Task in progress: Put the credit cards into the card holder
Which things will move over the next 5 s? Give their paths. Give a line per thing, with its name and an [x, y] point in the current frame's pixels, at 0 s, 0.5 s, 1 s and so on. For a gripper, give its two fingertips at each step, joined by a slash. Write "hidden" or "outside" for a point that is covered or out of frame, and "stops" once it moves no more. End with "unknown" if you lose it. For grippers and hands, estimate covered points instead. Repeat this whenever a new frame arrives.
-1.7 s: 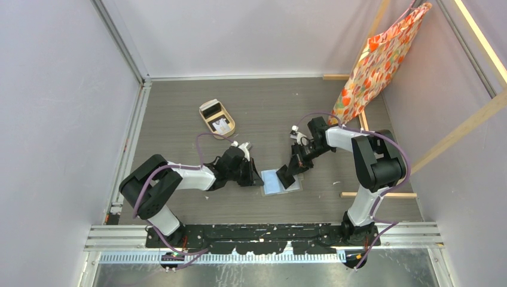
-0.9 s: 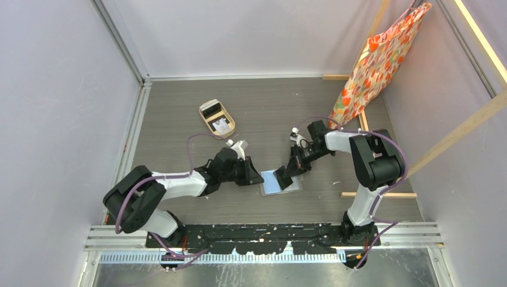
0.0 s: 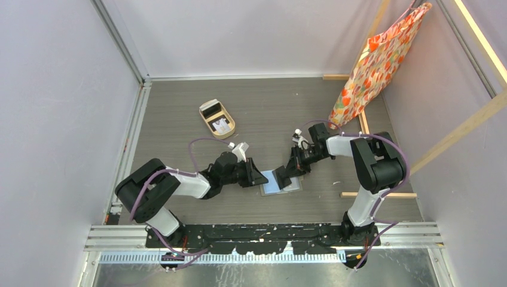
robot's left gripper: [266, 181]/[268, 180] [266, 182]/[269, 182] [267, 182]/[269, 182] [267, 183]/[269, 182] [273, 182]/[276, 182] [282, 190]/[288, 193] [291, 181]/[296, 184] stops

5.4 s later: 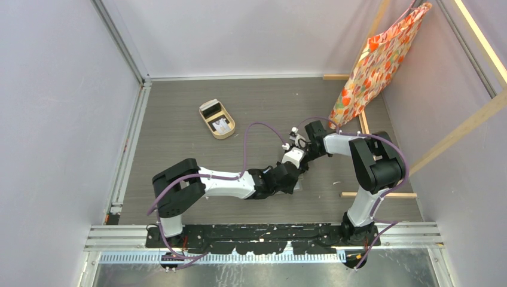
robot's left gripper: [291, 180]/[295, 183] [289, 181]/[293, 183] [290, 177]/[295, 180] [297, 177]/[302, 180] [294, 180]/[297, 181] [289, 179]/[292, 181] [286, 176]/[290, 178] [267, 170]/[277, 175] [261, 173]/[272, 176] stops
robot's right gripper: [280, 174]/[283, 176] [283, 174]/[287, 175] [283, 174]/[287, 175] [283, 174]/[288, 175] [283, 174]/[288, 175] [284, 172]/[289, 173] [288, 168]/[292, 168] [290, 172]/[290, 172] [287, 177]/[287, 177] [281, 175]/[281, 175] [283, 172]/[283, 172]

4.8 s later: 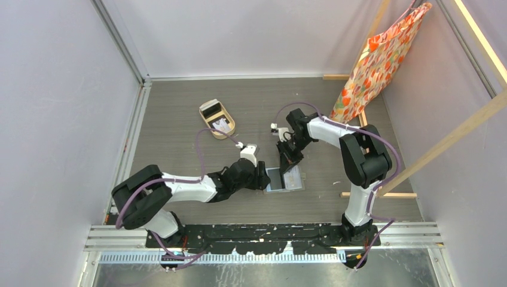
robot's left gripper: [259, 177]/[269, 179] [260, 174]/[269, 175] [257, 178]/[265, 179] [235, 161]/[253, 167] [245, 172]/[260, 175] [248, 170]/[262, 173] [249, 170]/[263, 172] [250, 174]/[263, 176] [264, 172]/[269, 173] [282, 174]/[286, 175] [286, 182]/[289, 183]
robot's right gripper: [282, 173]/[282, 173] [287, 170]/[287, 170] [298, 172]/[299, 169] [308, 186]/[309, 173] [304, 184]/[304, 171] [302, 179]/[301, 171] [302, 175]/[302, 174] [302, 177]/[302, 177] [306, 184]/[305, 184] [307, 189]/[306, 187] [309, 193]/[306, 187]

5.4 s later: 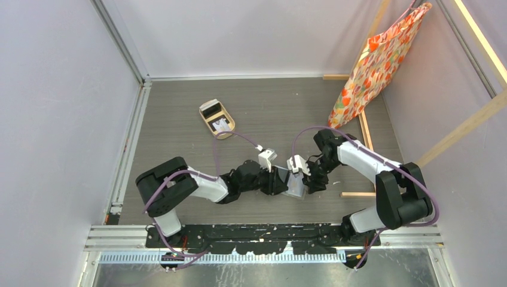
robot's left gripper: [284, 185]/[288, 187] [283, 182]/[286, 184] [282, 182]/[286, 184] [284, 180]/[288, 182] [283, 179]/[287, 181] [262, 179]/[273, 182] [257, 189]/[270, 189] [262, 190]/[274, 188] [264, 190]/[275, 187] [261, 188]/[272, 187] [259, 184]/[270, 185]
robot's right gripper: [309, 192]/[306, 183] [306, 191]/[305, 182] [303, 186]/[303, 185] [301, 182]/[301, 181] [300, 181]/[300, 180] [301, 177]/[301, 176] [302, 178]/[302, 177] [302, 178]/[302, 177] [302, 180]/[301, 178] [303, 184]/[302, 174] [298, 178]/[298, 169]

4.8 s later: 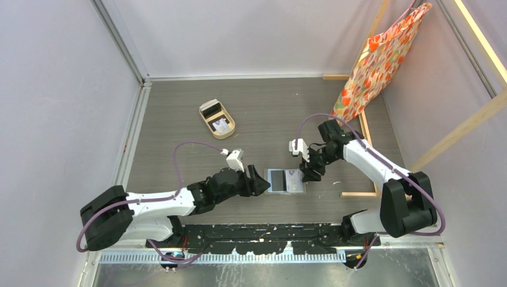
robot's left gripper: [258, 183]/[269, 184] [262, 184]/[272, 185] [269, 183]/[278, 183] [268, 184]/[278, 183] [270, 185]/[280, 184] [271, 182]/[279, 182] [268, 179]/[276, 179] [271, 185]/[279, 185] [276, 185]/[284, 184] [281, 183]/[287, 182] [282, 180]/[287, 179]

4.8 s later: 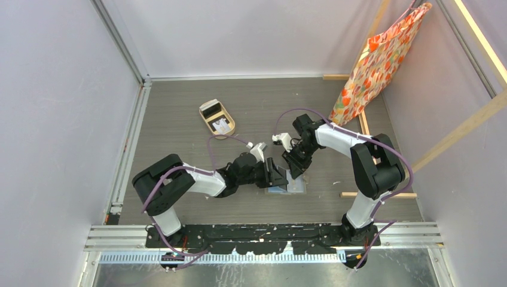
robot's left gripper: [281, 182]/[287, 181] [282, 180]/[283, 180] [285, 180]/[286, 180] [282, 180]/[282, 180] [272, 178]/[273, 178] [273, 178]/[277, 178] [271, 176]/[274, 175] [274, 175]/[277, 173] [276, 174]/[278, 172] stops
robot's right gripper: [293, 178]/[295, 176] [294, 173]/[296, 169] [290, 174]/[293, 171] [286, 168]/[291, 165] [284, 170]/[285, 169] stops

